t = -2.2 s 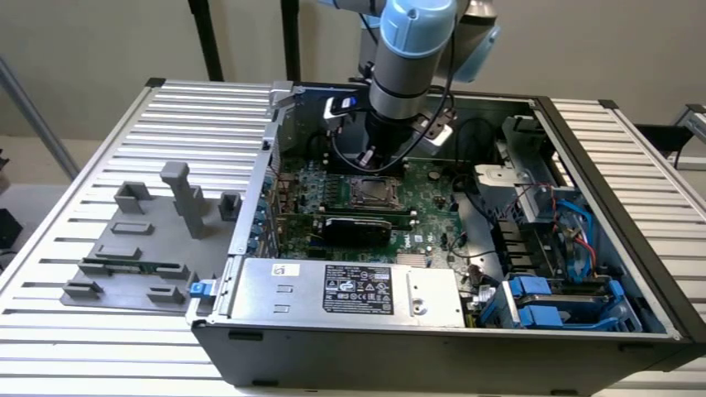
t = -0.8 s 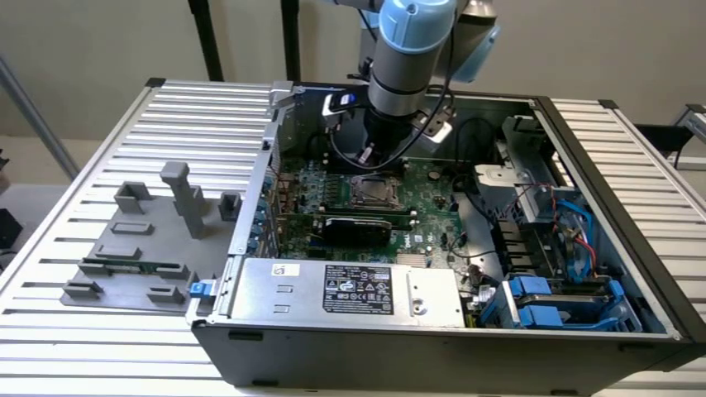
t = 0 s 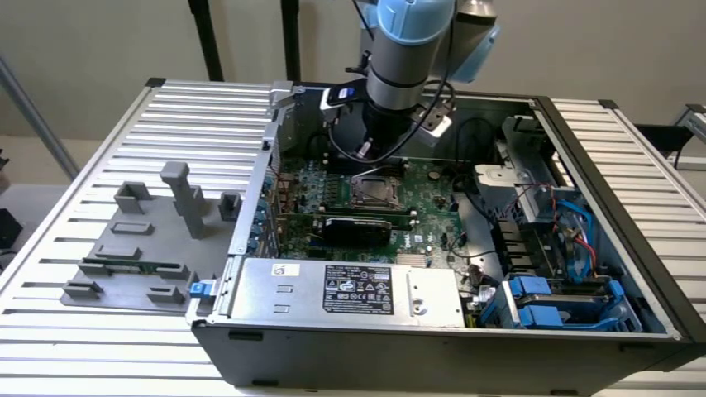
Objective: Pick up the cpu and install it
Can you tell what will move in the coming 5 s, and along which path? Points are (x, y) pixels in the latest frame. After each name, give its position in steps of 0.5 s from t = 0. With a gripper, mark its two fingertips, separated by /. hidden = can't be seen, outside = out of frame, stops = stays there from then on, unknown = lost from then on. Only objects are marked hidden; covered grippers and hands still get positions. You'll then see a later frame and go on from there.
gripper: (374, 166)/(374, 166) (372, 163)/(372, 163) (369, 161)/(369, 160) (366, 159)/(366, 159) (362, 157)/(363, 157) (362, 159)/(362, 158) (362, 161)/(362, 160) (362, 164)/(362, 164) (362, 168)/(362, 168) (365, 170)/(365, 169) (369, 171)/(369, 171)

